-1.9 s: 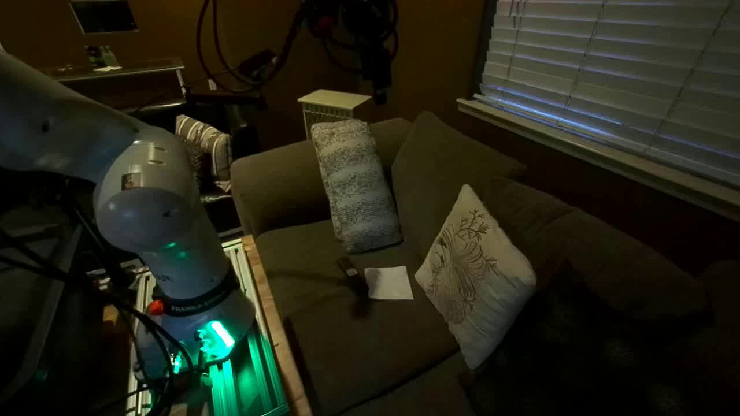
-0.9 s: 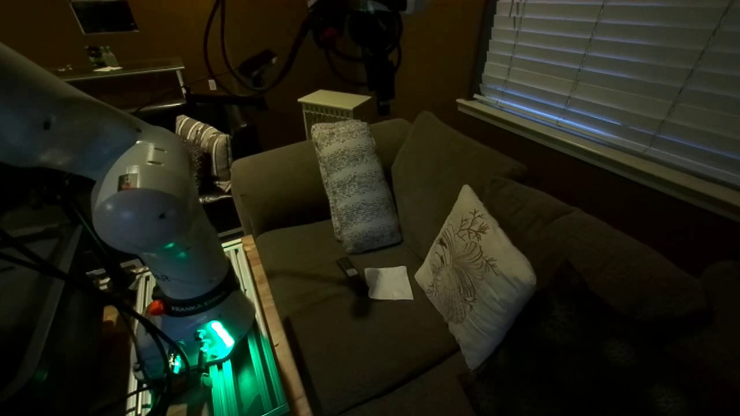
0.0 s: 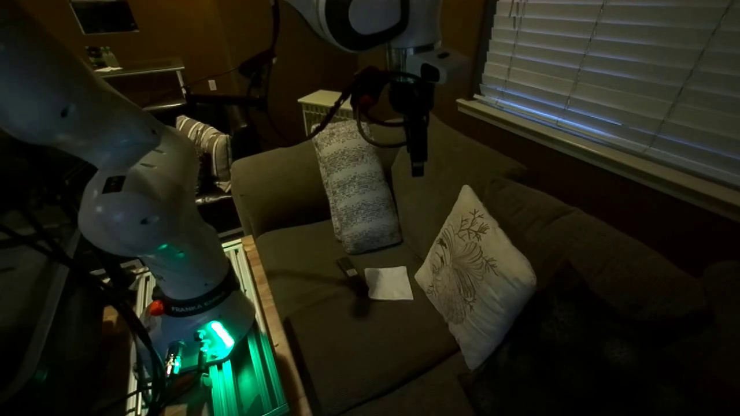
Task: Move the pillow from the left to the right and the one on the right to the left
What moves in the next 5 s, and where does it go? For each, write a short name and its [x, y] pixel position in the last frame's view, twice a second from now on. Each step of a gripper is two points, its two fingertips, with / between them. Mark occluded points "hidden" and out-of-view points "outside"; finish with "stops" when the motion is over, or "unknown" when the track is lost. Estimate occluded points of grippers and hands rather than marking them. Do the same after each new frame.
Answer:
white embroidered pillow: [474, 276] [474, 276] [474, 276] [474, 276] [474, 276] [474, 276] [474, 276] [475, 278] [475, 278] [470, 273] [455, 272]
gripper: [419, 175]/[414, 153] [421, 177]/[418, 156] [460, 205]/[460, 181] [486, 229]/[483, 205] [493, 239]/[493, 216] [498, 244]/[502, 221] [504, 251]/[511, 229] [502, 261]/[508, 240] [505, 256]/[508, 245] [491, 241]/[491, 239] [476, 237]/[476, 235]

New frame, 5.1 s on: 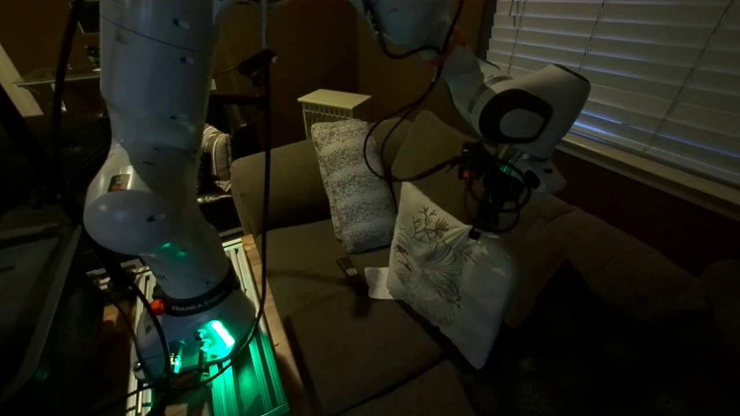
white embroidered pillow: [450, 273] [438, 294] [432, 309] [444, 329] [456, 350] [456, 357] [472, 377] [491, 382] [511, 387] [545, 390] [563, 392]
gripper: [473, 239]/[474, 237] [463, 242]/[464, 241] [443, 242]/[444, 241] [447, 278]/[448, 276] [463, 296]/[465, 294] [462, 309]/[463, 306] [495, 359]/[496, 355] [550, 402]/[550, 398] outside/[595, 412] outside outside/[678, 386]

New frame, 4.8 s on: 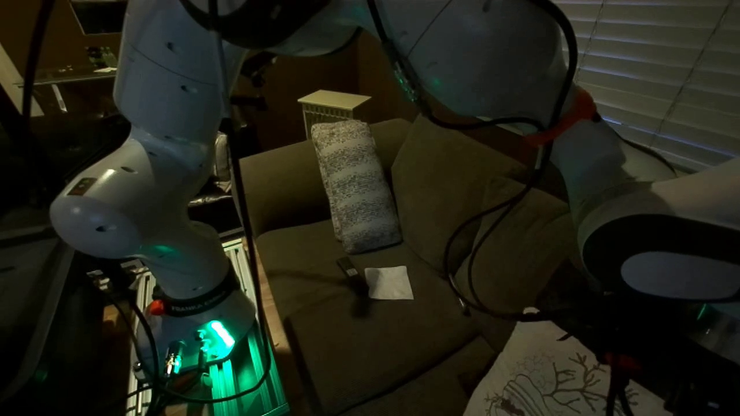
dark patterned pillow: [575, 364] [575, 364] [575, 364] [575, 364] [575, 364] [575, 364] [575, 364] [575, 364] [571, 361] [550, 346] [519, 327]
gripper: outside [646, 377]/[643, 330] [591, 315]/[591, 279] [586, 306]/[587, 275] [592, 312]/[592, 281] [586, 321]/[586, 291] [577, 327]/[576, 303] [577, 318]/[577, 308] [576, 304]/[576, 303] [548, 284]/[549, 283] [526, 255]/[526, 254]

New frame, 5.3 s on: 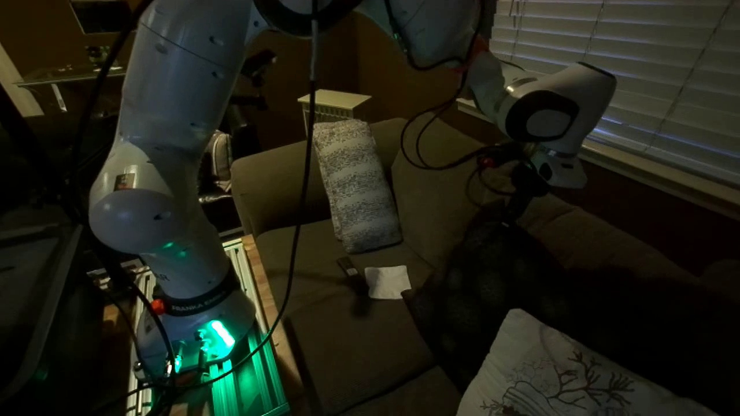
dark patterned pillow: [498, 313] [488, 304] [481, 307] [472, 300] [464, 294] [461, 287] [464, 285] stops
gripper: [503, 234]/[504, 233] [491, 227]/[491, 226] [480, 229]/[481, 229] [464, 219]/[465, 218] [451, 211]/[451, 210] [449, 202]/[449, 201] [445, 197]/[445, 197] [442, 193]/[442, 193] [443, 192]/[444, 191] [449, 179]/[454, 173] [465, 184]/[461, 178]

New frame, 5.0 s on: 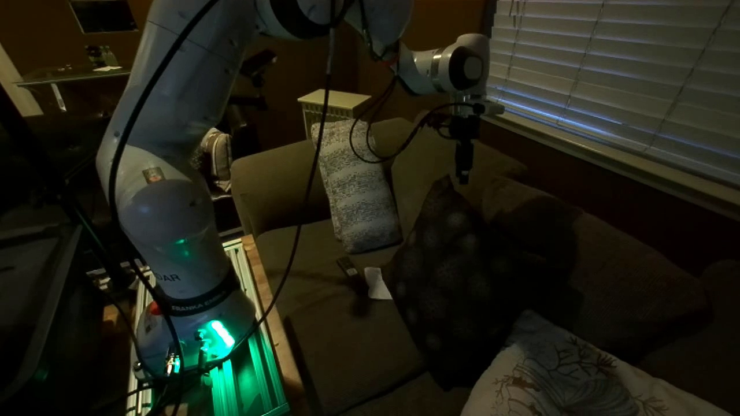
gripper: [465, 184]/[461, 178] [496, 219]/[484, 209] [505, 248]/[492, 232] [507, 248]/[496, 233] [541, 281]/[534, 261] [595, 316]/[582, 287] [610, 329]/[591, 297] [634, 324]/[602, 296] [645, 343]/[607, 312] [647, 364]/[611, 327] [634, 373]/[600, 340]

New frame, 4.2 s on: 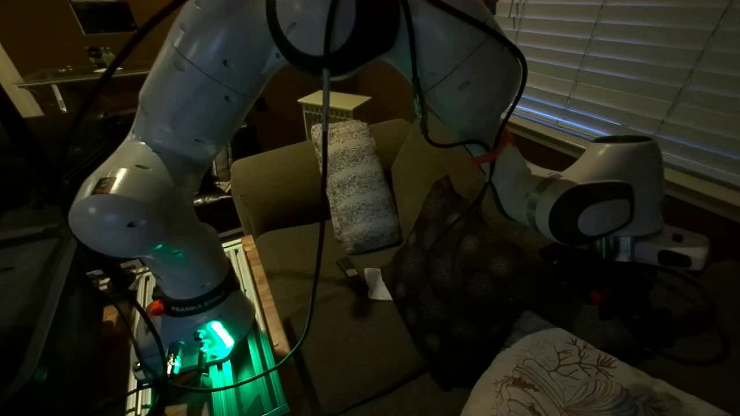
white embroidered pillow: [582, 391] [582, 391] [582, 391] [581, 391] [580, 392] [578, 393] [577, 392] [576, 391] [574, 390] [566, 388] [560, 385]
gripper: [646, 354]/[609, 319] [642, 368]/[607, 333] [631, 376]/[598, 344] [620, 376]/[591, 343] [594, 379]/[573, 344] [591, 374]/[578, 352] [593, 369]/[591, 366] [609, 376]/[608, 376] [603, 370]/[603, 369] [594, 383]/[594, 383] [587, 368]/[587, 367]

